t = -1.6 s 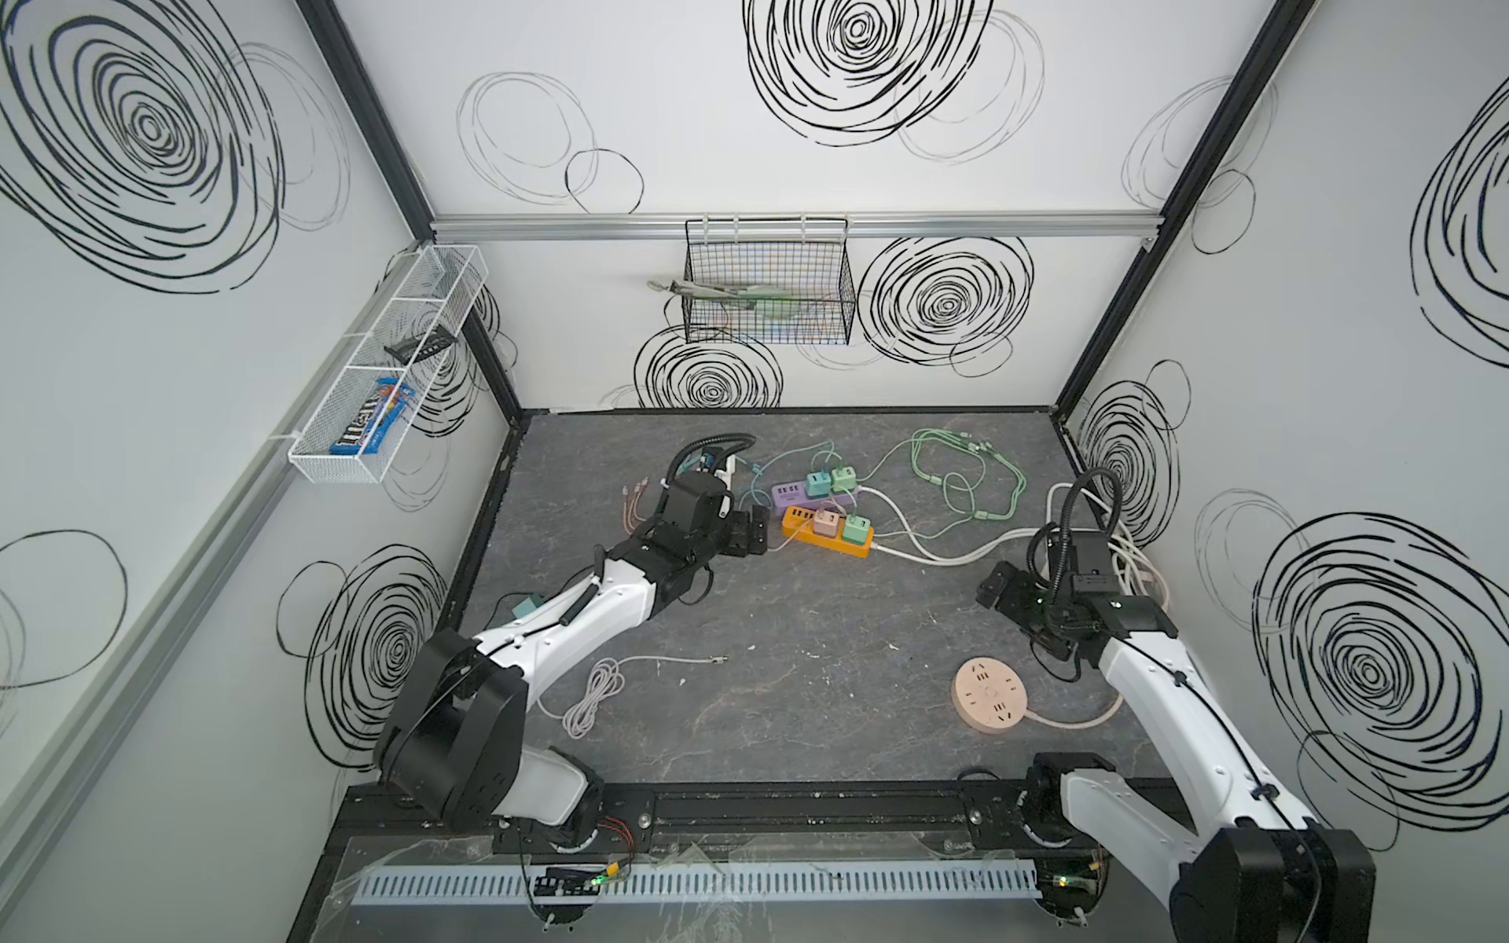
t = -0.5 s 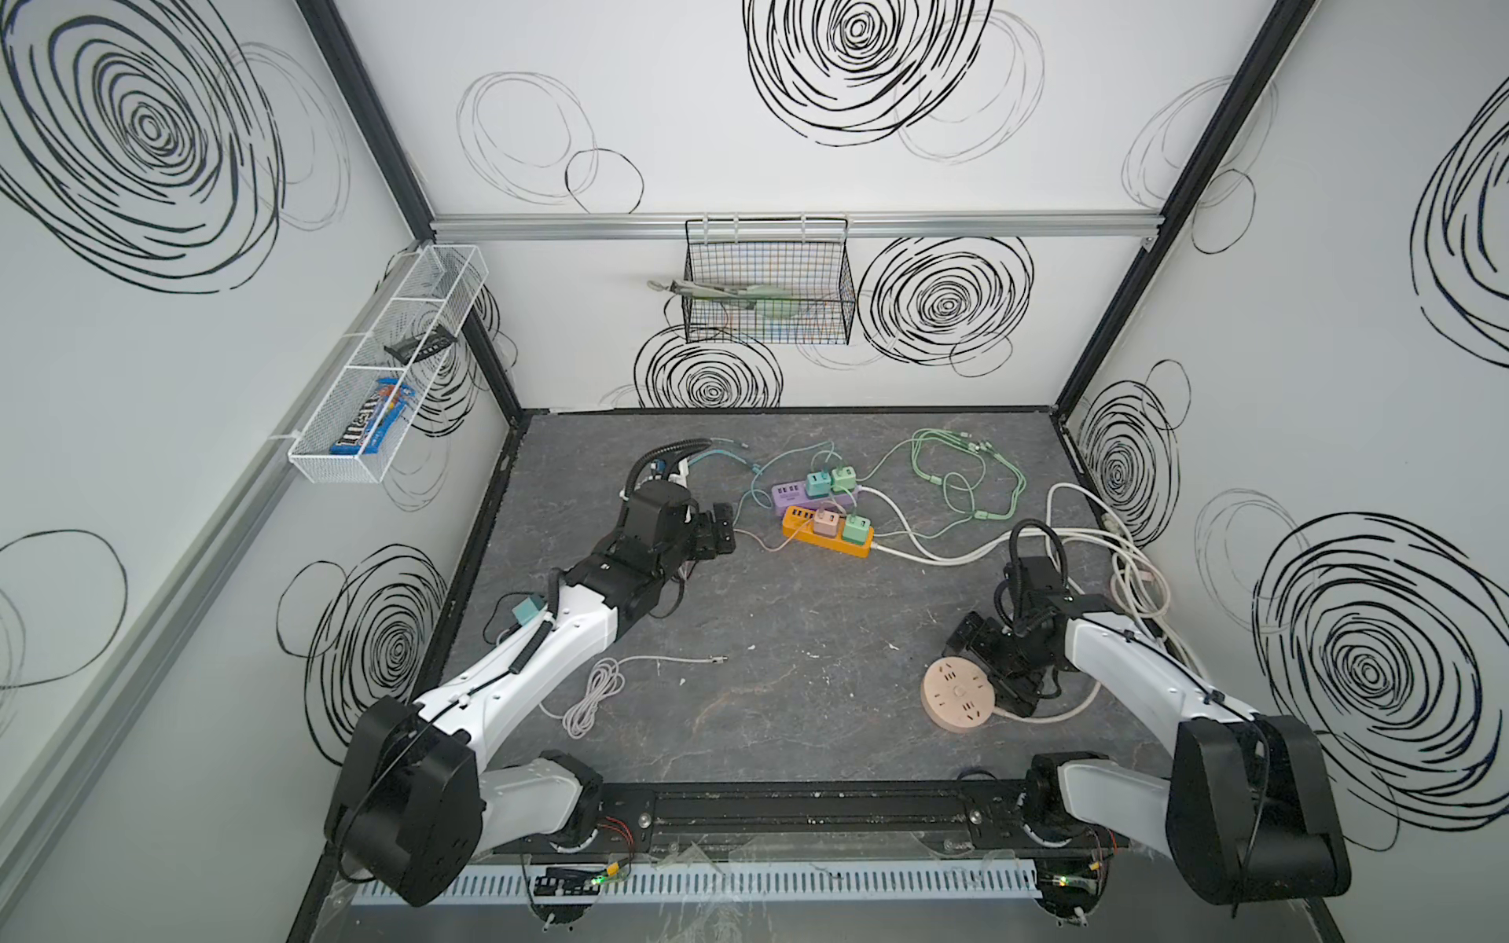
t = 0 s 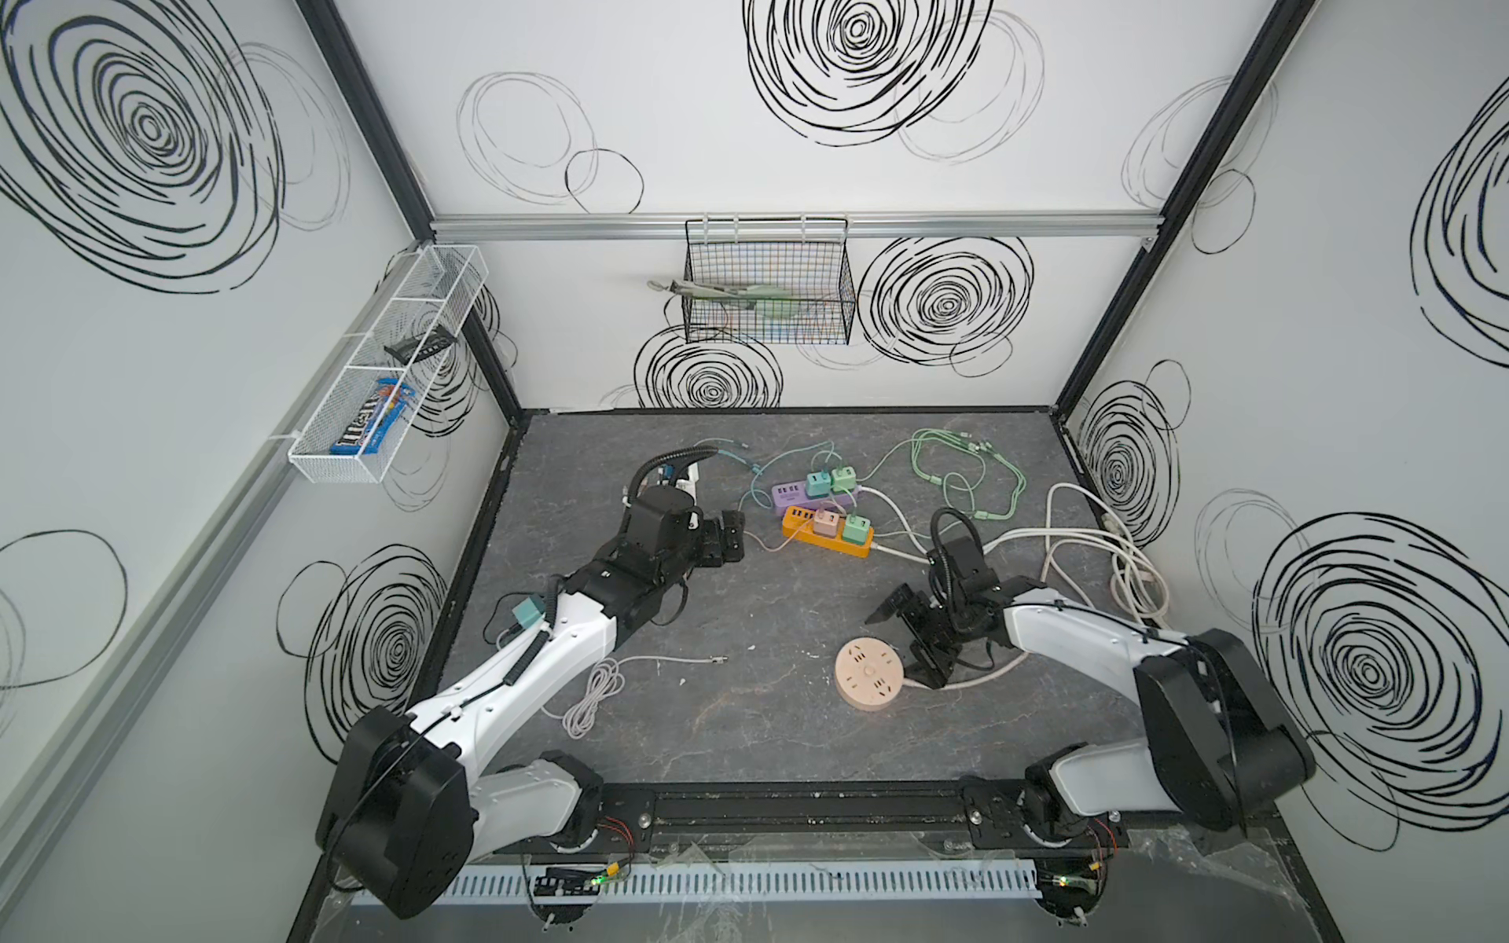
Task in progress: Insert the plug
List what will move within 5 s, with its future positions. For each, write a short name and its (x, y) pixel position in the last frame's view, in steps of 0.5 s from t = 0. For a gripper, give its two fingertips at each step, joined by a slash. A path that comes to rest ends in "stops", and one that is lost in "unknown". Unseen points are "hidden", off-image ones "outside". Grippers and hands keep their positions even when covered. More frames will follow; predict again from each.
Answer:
round pink power socket: (868, 674) (844, 647) (820, 620) stops
teal plug with black cable: (528, 613) (528, 613) (528, 613) hidden hidden (533, 615) (540, 618) hidden hidden hidden (628, 616)
robot's left gripper: (688, 520)/(742, 517) (700, 539)/(754, 539) (686, 558)/(741, 557) (607, 589)/(660, 560) (567, 683)/(608, 636) (667, 641)/(709, 605) (689, 607)/(742, 586) (597, 658)/(647, 626) (652, 631)/(703, 615) (669, 598)/(724, 591) (629, 581)/(664, 568)
robot's right gripper: (868, 623)/(902, 671) (811, 568)/(843, 609) (857, 534)/(906, 550) (919, 534)/(967, 549) (906, 538)/(951, 549) (901, 533)/(946, 544) (891, 535)/(936, 544) (879, 536)/(925, 544) stops

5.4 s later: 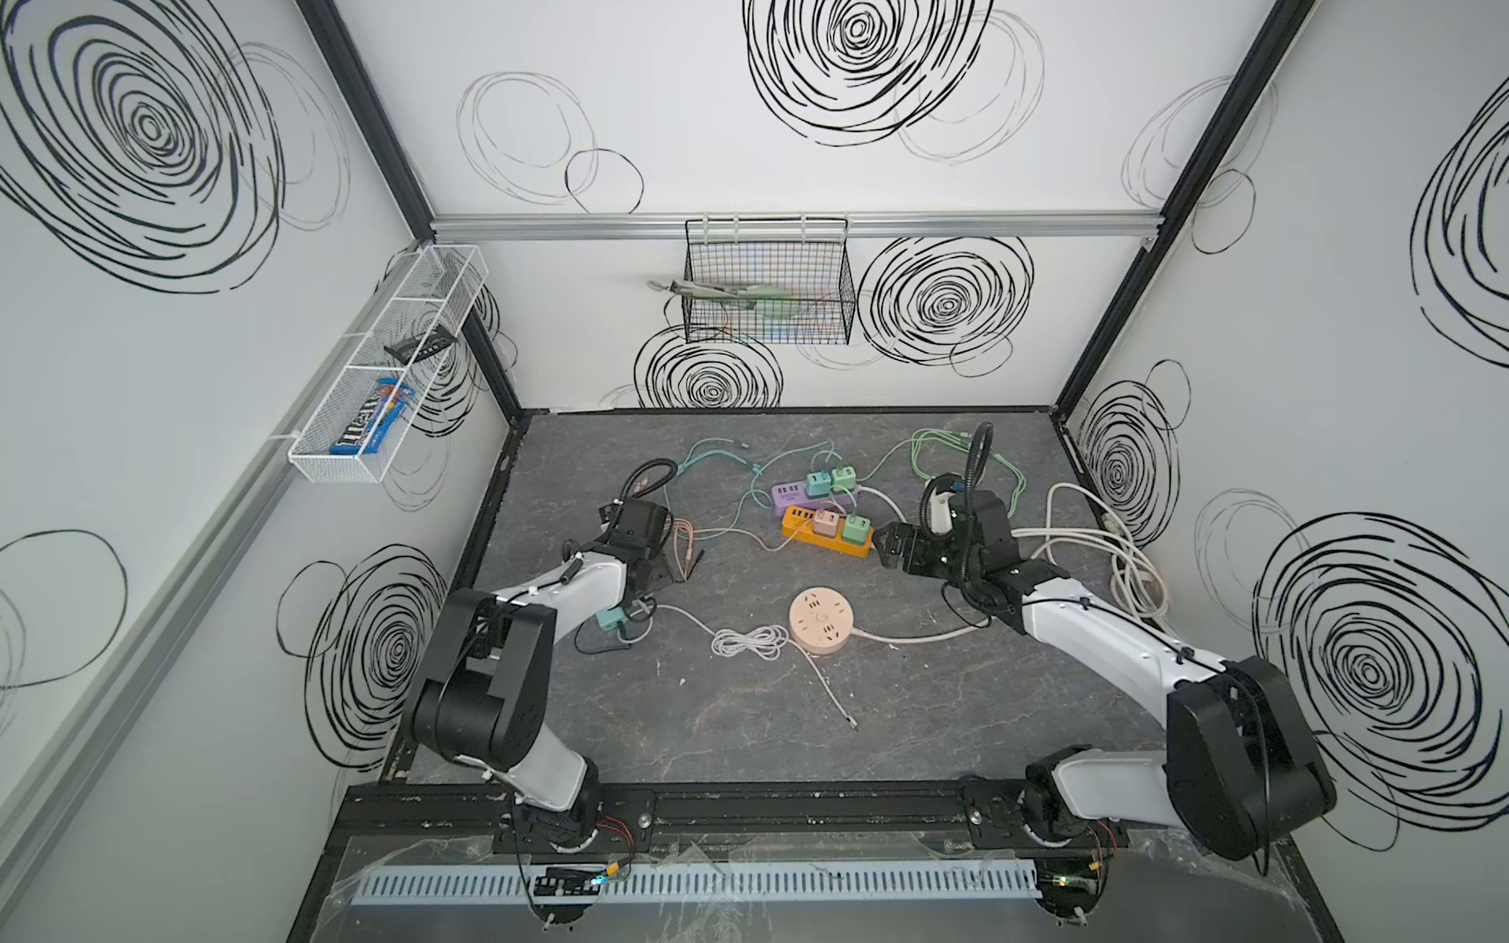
teal plug with black cable: (611, 618) (599, 620) (615, 606) (635, 593) (617, 588) (625, 598) (641, 604) (643, 604) (627, 594) (680, 553) (689, 603)
teal plug with white cable: hidden hidden hidden hidden hidden (681, 510) (704, 523) (717, 540) hidden hidden hidden
robot's left gripper: (619, 586)/(655, 571) (626, 588)/(646, 579) (616, 536)/(638, 526) (562, 419)/(590, 410) (623, 493)/(646, 488) (689, 499)/(706, 498) (705, 503)/(721, 504) (708, 515)/(726, 521) (414, 384)/(449, 369) (305, 406)/(342, 382) (597, 385)/(627, 386)
robot's right gripper: (873, 537)/(919, 544) (871, 536)/(917, 544) (859, 538)/(903, 540) (836, 532)/(881, 524) (825, 542)/(867, 528) (739, 577)/(766, 540) (718, 536)/(728, 520) (837, 456)/(838, 456) (835, 473)/(835, 473) (915, 464)/(916, 464) (849, 473)/(849, 473)

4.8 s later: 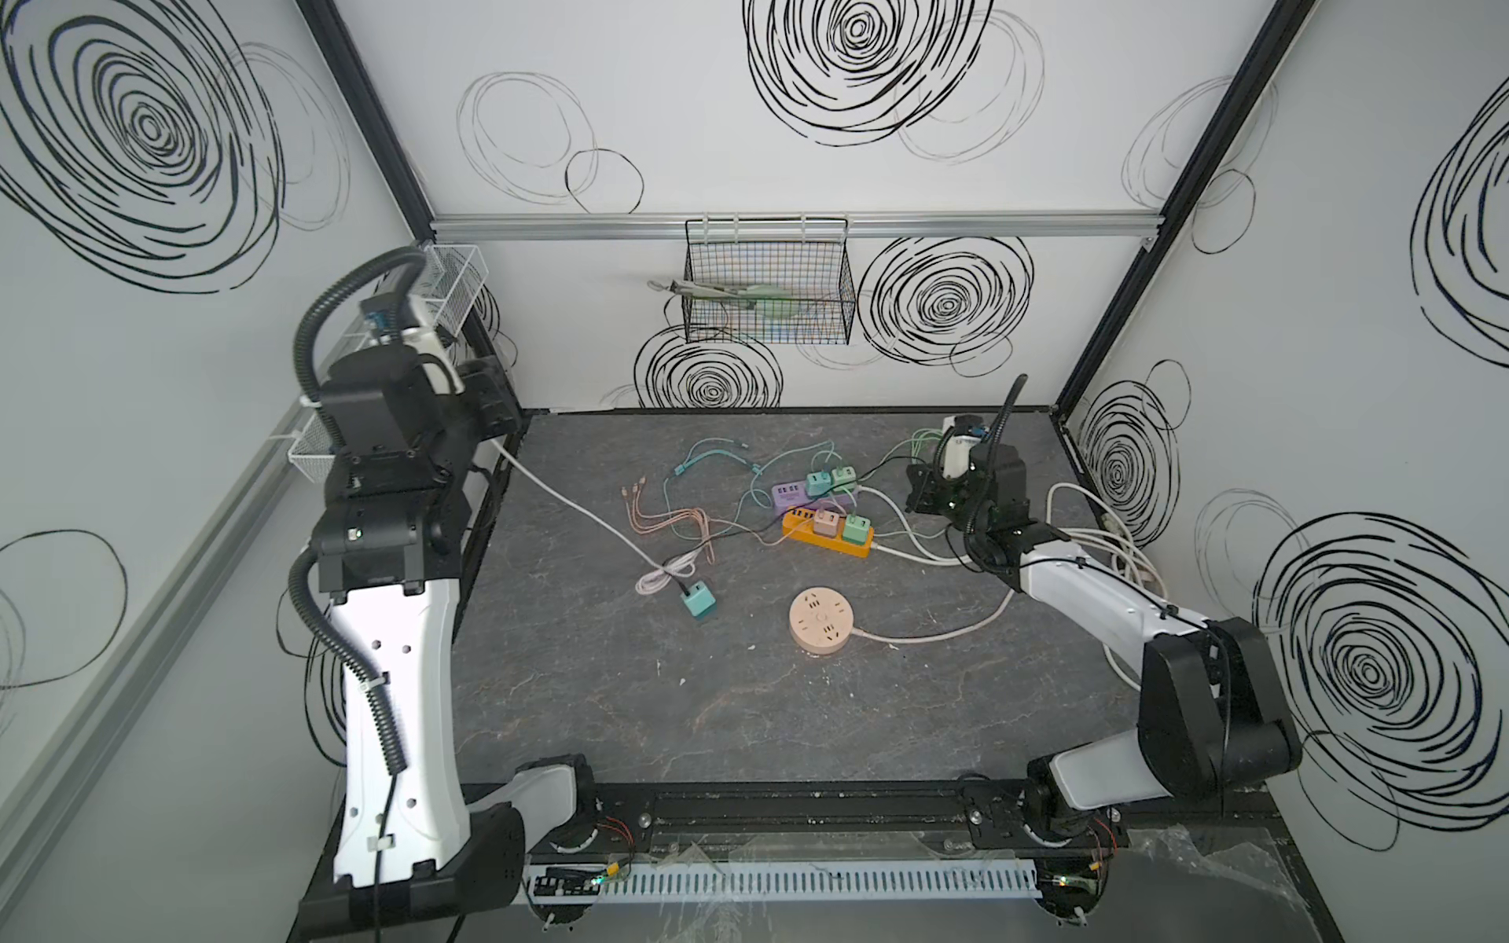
teal plug with black cable: (698, 599) (672, 611) (716, 585) (756, 551) (796, 516) (802, 516) (793, 510) (790, 532) (822, 570) (950, 567) (988, 587)
robot's left gripper: (458, 373)/(493, 363) (704, 471)/(726, 480) (620, 470)/(646, 474) (503, 465)/(533, 455) (518, 462)/(546, 453) (618, 464)/(646, 466) (539, 474)/(569, 468) (556, 477)/(585, 472) (571, 479)/(599, 475) (616, 487)/(643, 488) (684, 491)/(708, 505)
robot's right gripper: (907, 468)/(908, 468) (805, 440)/(805, 440) (927, 345)/(929, 345) (1043, 357)/(1044, 357) (1026, 373)/(1027, 373) (848, 403)/(849, 403) (785, 338)/(786, 337) (827, 289)/(828, 288) (945, 226)/(947, 225) (1027, 365)/(1033, 365) (984, 458)/(1049, 463)

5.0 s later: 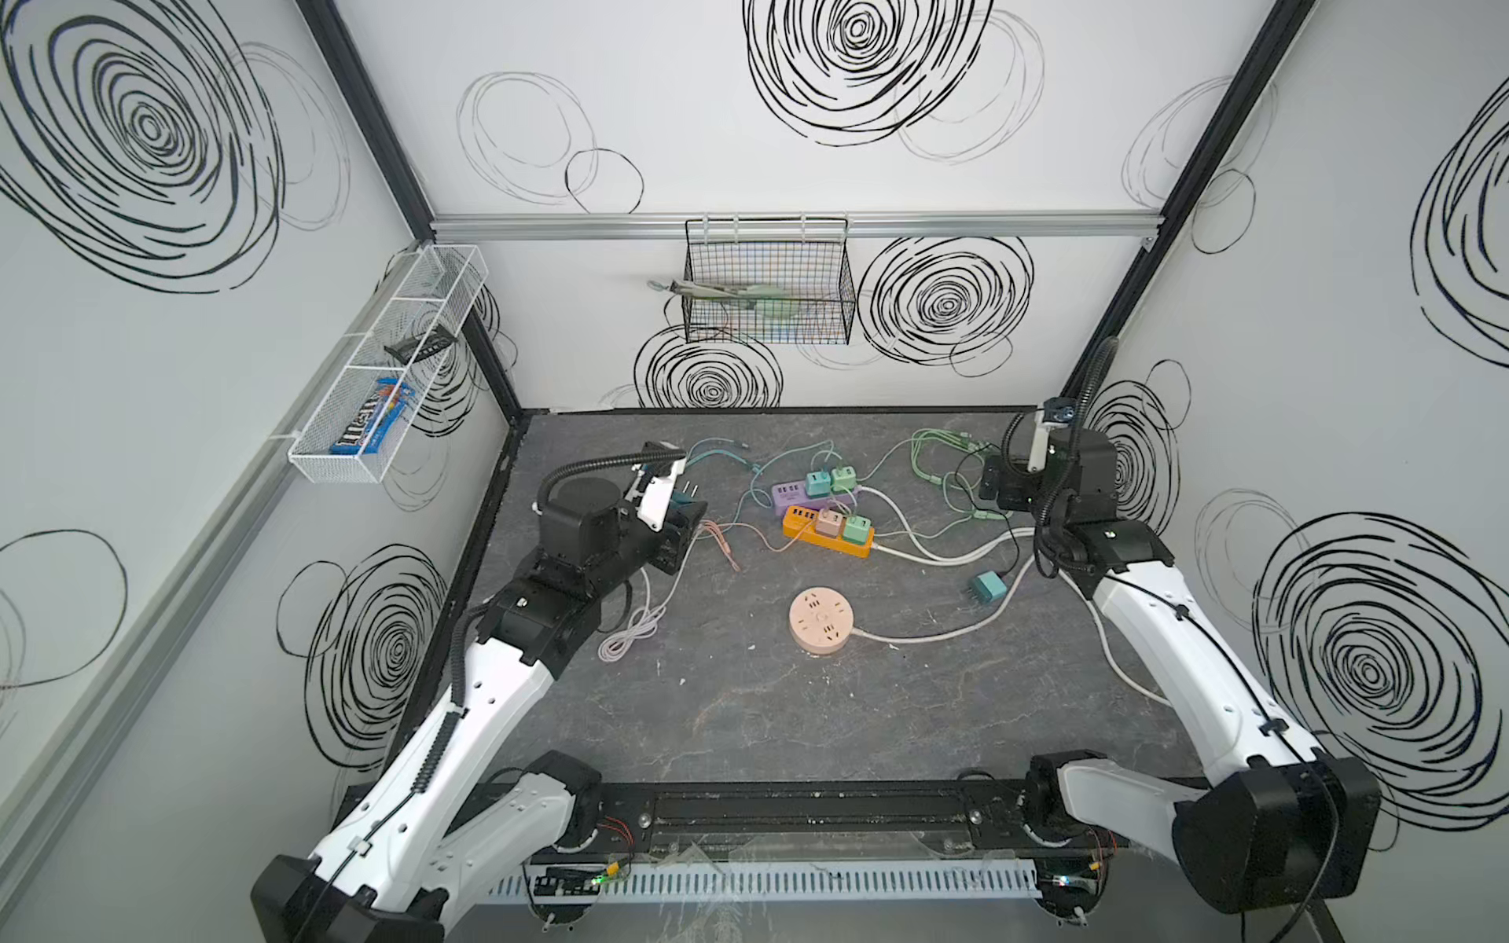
robot's left gripper: (679, 491)/(704, 504) (754, 507)/(768, 534) (780, 513)/(789, 542) (782, 515)/(791, 543) (779, 516)/(788, 544) (740, 476)/(789, 528) (746, 495)/(772, 517) (769, 520)/(777, 546) (794, 515)/(789, 536) (797, 518)/(793, 527) (778, 479)/(784, 486)
robot's right gripper: (990, 457)/(1055, 463) (867, 481)/(905, 466) (797, 539)/(812, 515) (775, 536)/(782, 522) (771, 537)/(775, 529) (803, 519)/(808, 512) (822, 506)/(827, 499) (828, 501)/(831, 492) (821, 517)/(822, 506) (814, 524)/(814, 513) (811, 527)/(823, 493)

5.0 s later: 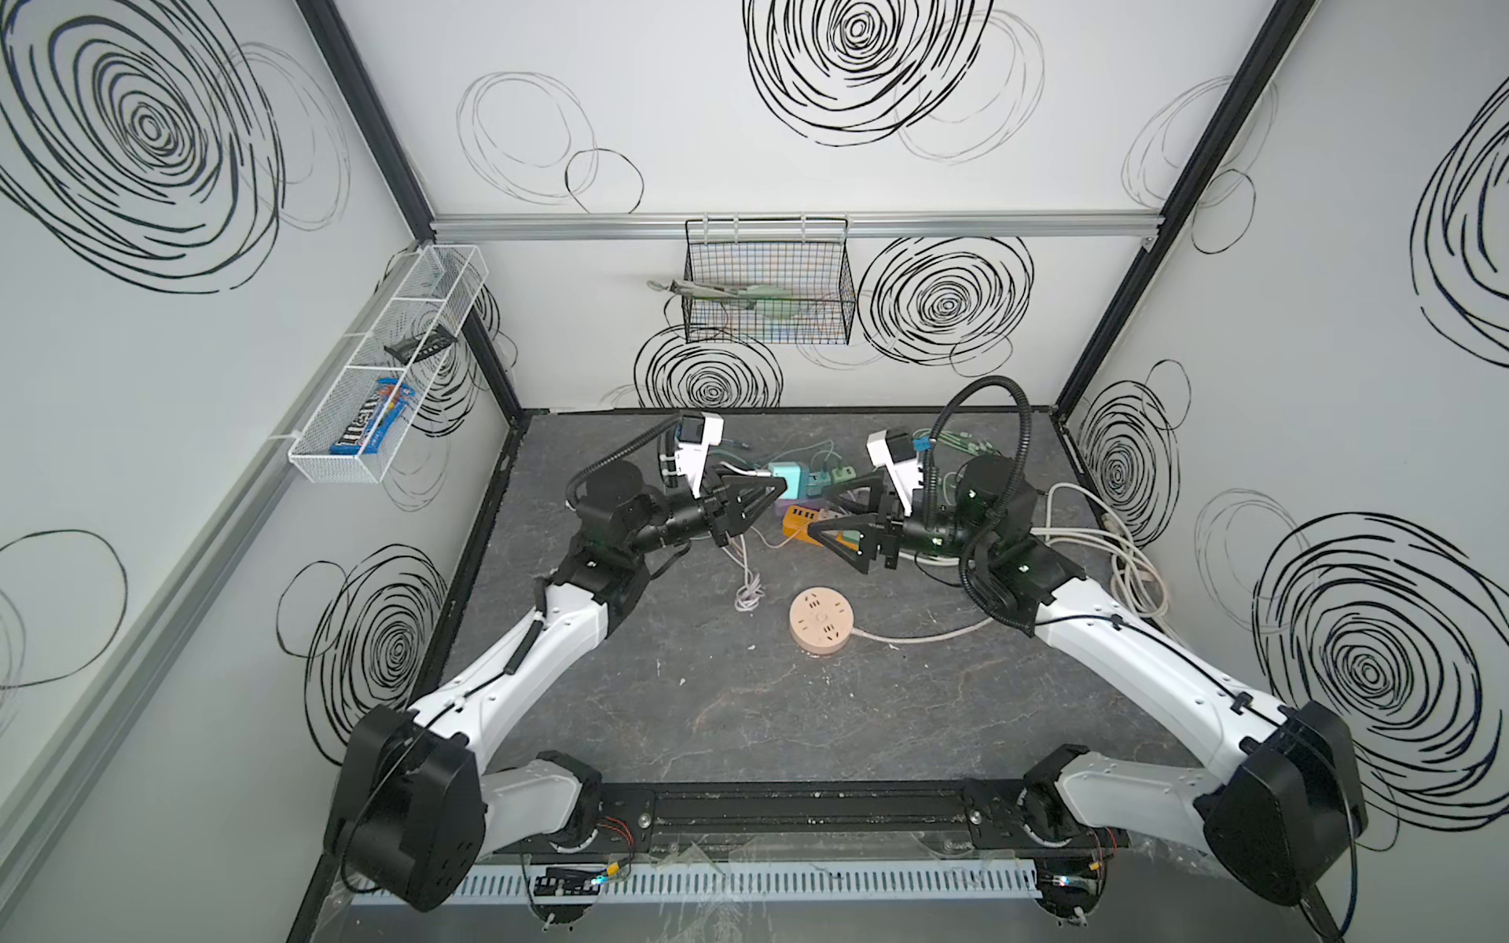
teal plug with white cable: (785, 481) (660, 474) hidden (785, 585) hidden hidden hidden hidden hidden hidden hidden
robot's left gripper: (778, 479)/(784, 486) (632, 470)/(649, 470) (542, 416)/(563, 415) (734, 542)/(747, 549) (820, 591)/(828, 603) stops
robot's right gripper: (811, 527)/(823, 493) (861, 489)/(897, 474) (873, 481)/(912, 470) (882, 483)/(924, 477) (899, 496)/(943, 492) (924, 491)/(967, 493) stops

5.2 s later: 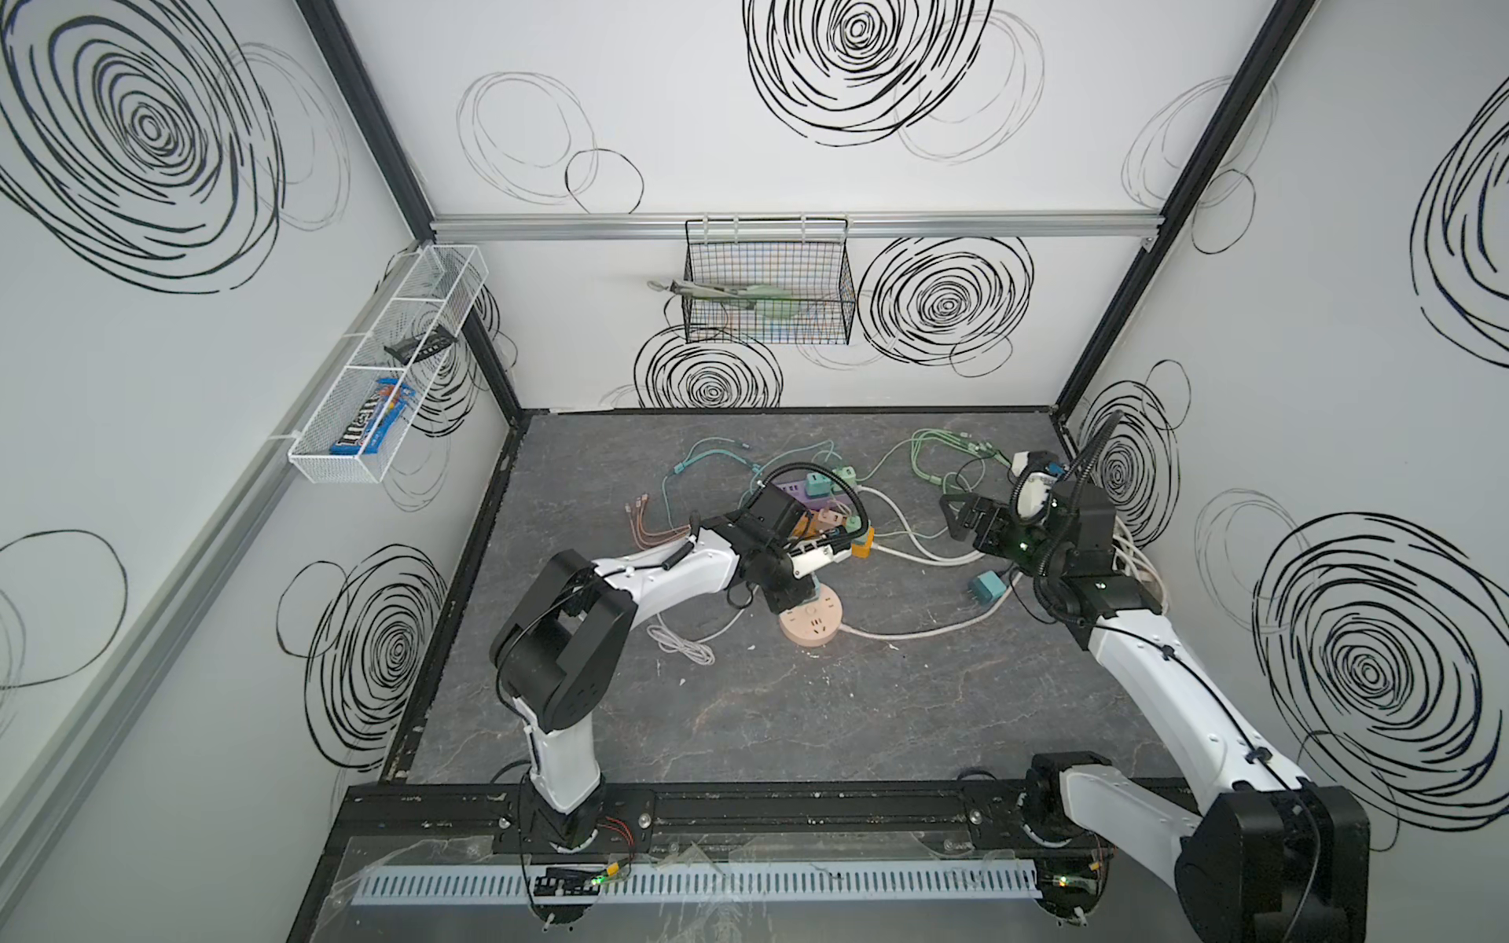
teal plug with black cable: (988, 587) (976, 585) (976, 585) hidden hidden hidden hidden (939, 512) (909, 514) (898, 514) (896, 516)
robot's left gripper: (802, 583)/(808, 596) (772, 582)/(788, 624) (758, 520)/(793, 565) (732, 493)/(775, 530) (707, 477)/(758, 507) (706, 477)/(758, 506) (762, 486)/(806, 524) (829, 486)/(870, 524) (839, 455)/(882, 498) (874, 503)/(900, 535) (883, 513)/(899, 534)
robot's right gripper: (943, 498)/(986, 511) (962, 554)/(1009, 579) (971, 565)/(1007, 594) (963, 568)/(994, 591) (963, 572)/(990, 591) (971, 577)/(992, 592) (948, 531)/(969, 536) (924, 523)/(947, 515) (896, 531)/(919, 511) (883, 534)/(905, 510) (879, 539)/(900, 514)

